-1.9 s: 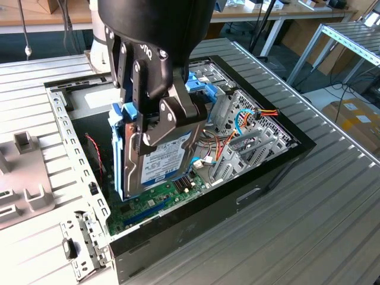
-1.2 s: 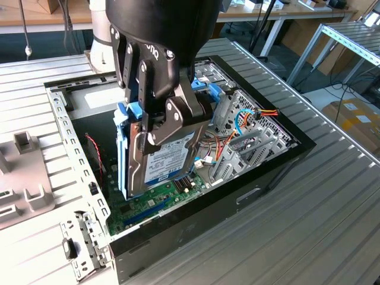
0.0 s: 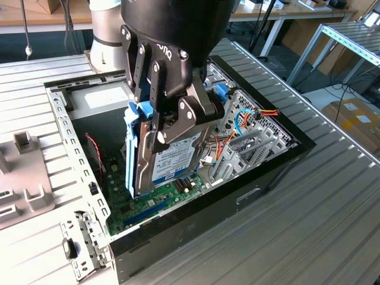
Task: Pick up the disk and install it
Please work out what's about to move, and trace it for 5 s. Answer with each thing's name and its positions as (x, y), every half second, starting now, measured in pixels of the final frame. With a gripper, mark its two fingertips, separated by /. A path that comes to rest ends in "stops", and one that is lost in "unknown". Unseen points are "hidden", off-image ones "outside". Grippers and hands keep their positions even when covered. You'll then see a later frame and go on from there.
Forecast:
hard disk in blue caddy: (172, 141) (175, 140) (178, 140) (181, 140) (184, 139) (187, 139) (191, 138) (194, 138) (198, 138) (202, 137) (206, 137)
gripper: (153, 131)/(164, 148) (156, 131)/(168, 148) (159, 130)/(171, 147) (162, 130)/(173, 146) (165, 129)/(177, 146) (168, 129)/(180, 145) (171, 128)/(183, 145) (175, 128)/(187, 144) (179, 127)/(191, 143) (184, 127)/(196, 143) (187, 126)/(199, 142)

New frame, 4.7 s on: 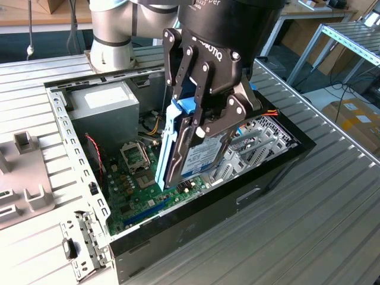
hard disk in blue caddy: (204, 137) (208, 136) (211, 136) (215, 135) (218, 135) (222, 134) (226, 134) (230, 133) (233, 133) (236, 132) (239, 132)
gripper: (185, 127)/(197, 142) (189, 126)/(201, 142) (192, 126)/(205, 141) (196, 125)/(208, 141) (200, 125)/(212, 140) (203, 124)/(216, 139) (208, 124)/(220, 139) (212, 123)/(224, 138) (215, 123)/(227, 138) (218, 122)/(230, 137) (221, 122)/(233, 136)

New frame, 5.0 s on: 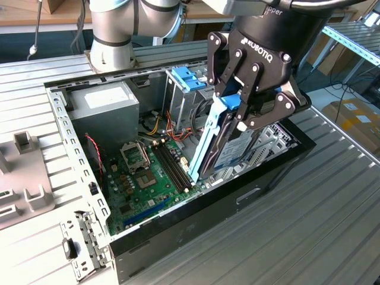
hard disk in blue caddy: (239, 132) (242, 131) (244, 131) (247, 130) (249, 130) (249, 125) (249, 120) (249, 119) (248, 118) stops
gripper: (221, 122)/(233, 136) (224, 121)/(236, 135) (227, 120)/(240, 134) (230, 119)/(243, 133) (233, 118)/(246, 132) (237, 117)/(249, 130) (235, 108)/(246, 122) (234, 106)/(245, 120) stops

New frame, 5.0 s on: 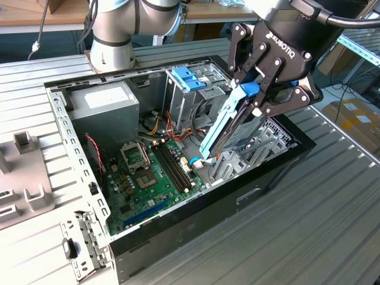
hard disk in blue caddy: (249, 116) (253, 115) (255, 114) (258, 114) (259, 114) (262, 113) (265, 112) (268, 111) (271, 111) (272, 111) (274, 111)
gripper: (236, 105)/(247, 119) (239, 104)/(250, 118) (243, 103)/(254, 117) (244, 103)/(255, 116) (246, 102)/(258, 115) (250, 101)/(261, 114) (253, 99)/(264, 112) (257, 99)/(268, 112) (261, 99)/(272, 111) (263, 99)/(274, 111) (265, 99)/(277, 111)

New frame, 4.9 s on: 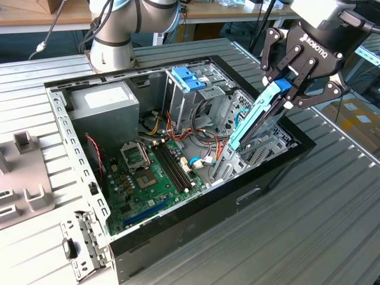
hard disk in blue caddy: (274, 111) (275, 111) (275, 113) (274, 115) (272, 117) (271, 119) (269, 121) (267, 123) (266, 125) (264, 126) (262, 128)
gripper: (265, 99)/(276, 111) (267, 99)/(278, 111) (267, 100)/(279, 112) (267, 103)/(278, 114) (267, 104)/(277, 116) (266, 106)/(276, 118) (264, 108)/(275, 120) (263, 111)/(273, 122) (261, 113)/(272, 125) (260, 115)/(270, 127) (259, 118)/(269, 129)

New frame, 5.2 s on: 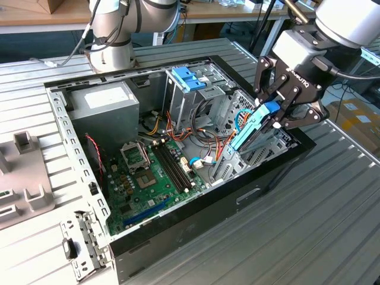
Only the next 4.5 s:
hard disk in blue caddy: (262, 129) (257, 135) (253, 140) (248, 146) (243, 151) stops
gripper: (259, 118)/(268, 129) (258, 118)/(268, 130) (257, 117)/(270, 131) (258, 113)/(271, 128) (259, 110)/(272, 124) (272, 108)/(272, 108) (285, 102)/(286, 103) (290, 100)/(290, 100) stops

